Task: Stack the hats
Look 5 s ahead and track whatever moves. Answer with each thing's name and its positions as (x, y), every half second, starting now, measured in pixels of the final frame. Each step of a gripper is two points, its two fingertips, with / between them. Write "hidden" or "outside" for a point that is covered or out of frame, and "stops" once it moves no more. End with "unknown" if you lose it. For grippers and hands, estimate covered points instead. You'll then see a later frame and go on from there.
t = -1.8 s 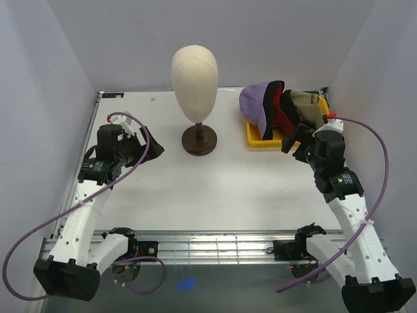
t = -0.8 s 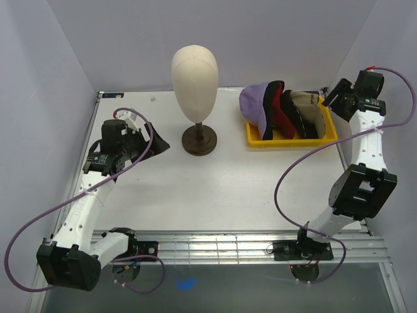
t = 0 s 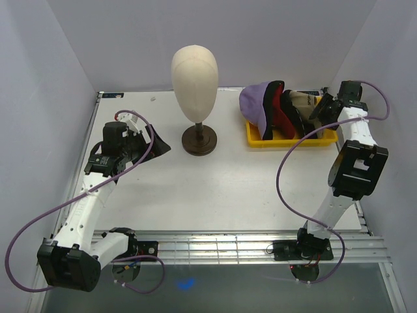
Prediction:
beige baseball cap: (308, 112) (310, 111) (318, 97) (315, 67) (271, 28) (228, 30) (191, 35) (197, 35) (196, 44) (192, 59) (193, 69)
robot's right gripper: (310, 118)/(321, 125) (311, 118)/(317, 122) (316, 108)/(316, 108) (329, 76)/(329, 76) (266, 30)/(266, 30) (212, 21)/(212, 21) (202, 47)/(202, 47) (212, 49)/(212, 49) (213, 59)/(213, 59) (210, 72)/(210, 72) (212, 82)/(212, 82)

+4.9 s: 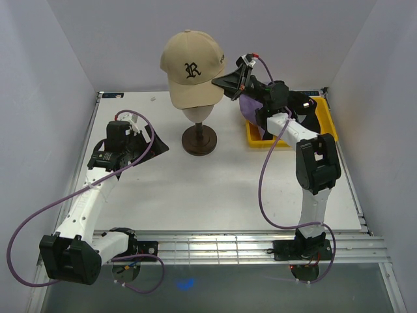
beige baseball cap: (193, 68) (194, 74) (195, 80) (196, 85) stops
robot's right gripper: (212, 81)/(212, 81) (212, 86)/(212, 86) (214, 89)/(212, 92) (216, 94)/(214, 98) (218, 104)/(217, 106) (219, 107)/(219, 107) (219, 109)/(219, 109) (216, 110)/(215, 113) (218, 111)/(216, 116) (225, 105)/(225, 112) (298, 86)/(303, 93)

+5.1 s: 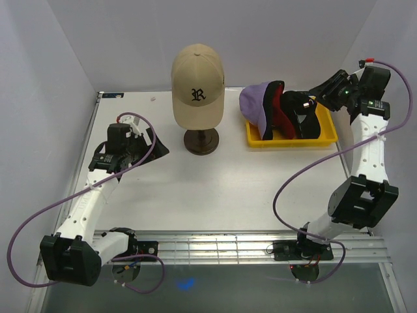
black baseball cap: (300, 115) (300, 115) (301, 115) (308, 105) (332, 58) (292, 28) (232, 2) (198, 26) (198, 30) (198, 43) (199, 51)
robot's left gripper: (150, 157)/(168, 150) (151, 159)/(168, 152) (151, 159)/(168, 153) (151, 162)/(168, 156) (151, 162)/(168, 156) (151, 162)/(168, 155) (152, 162)/(169, 155) (151, 162)/(168, 155) (151, 162)/(168, 155) (150, 158)/(167, 151) (146, 139)/(164, 131)
robot's right gripper: (308, 91)/(314, 97) (296, 109)/(304, 113) (291, 119)/(301, 122) (297, 123)/(297, 123) (315, 73)/(315, 73) (278, 27)/(278, 27) (239, 9)/(239, 9) (204, 40)/(204, 41) (206, 47)/(206, 48) (208, 61)/(208, 61) (210, 71)/(210, 71)

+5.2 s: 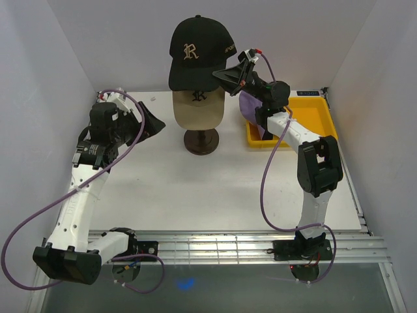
robot's left gripper: (146, 132)/(164, 124) (148, 125)/(165, 116) (146, 107)/(162, 96) (147, 97)/(162, 85) (148, 90)/(161, 78) (152, 88)/(164, 76) (151, 89)/(164, 78) (137, 99)/(153, 89) (138, 105)/(154, 95) stops
robot's right gripper: (212, 73)/(212, 74) (212, 74)/(212, 74) (215, 73)/(212, 76) (218, 75)/(214, 80) (219, 78)/(215, 84) (221, 83)/(218, 91) (215, 92)/(213, 104) (195, 98)/(194, 112) (196, 93)/(194, 106) (198, 88)/(195, 99) (200, 85)/(197, 92)

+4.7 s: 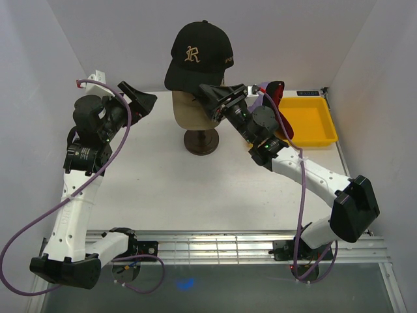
black baseball cap: (199, 58) (199, 58) (196, 56) (192, 54) (191, 53) (186, 49) (181, 44) (184, 41) (188, 48) (193, 58) (195, 64)
robot's right gripper: (200, 85)/(196, 95) (199, 86)/(197, 92) (198, 88)/(198, 88) (194, 82)/(194, 83) (195, 81)/(194, 82) (194, 77)/(194, 77) (194, 73)/(194, 73) (197, 67)/(196, 68) (205, 74)/(204, 74) (210, 85)/(210, 85) (213, 93)/(212, 93)

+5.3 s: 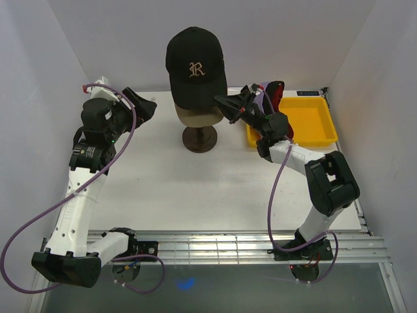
beige baseball cap: (197, 85) (197, 85) (198, 86) (197, 85) (197, 85) (197, 85) (192, 84) (189, 83) stops
black baseball cap: (196, 68) (197, 76) (198, 79) (196, 79) (197, 80) (197, 80) (192, 79) (188, 79) stops
mannequin head on wooden stand: (197, 96) (198, 96) (198, 96) (197, 96) (197, 96) (197, 96) (193, 95) (189, 93) stops
robot's left gripper: (137, 113)/(154, 103) (137, 114)/(154, 103) (137, 116)/(154, 105) (137, 115)/(154, 105) (143, 115)/(160, 106) (147, 102)/(163, 94) (153, 81)/(169, 74) (159, 87)/(173, 81) (156, 90)/(172, 85) (147, 92)/(165, 87) (152, 118)/(167, 113)
robot's right gripper: (214, 97)/(213, 97) (214, 107)/(214, 107) (215, 111)/(215, 112) (213, 108)/(211, 115) (220, 108)/(218, 117) (230, 79)/(233, 88) (215, 70)/(222, 78) (213, 88)/(220, 96) (217, 92)/(225, 99) (258, 85)/(267, 91) (282, 114)/(293, 117)

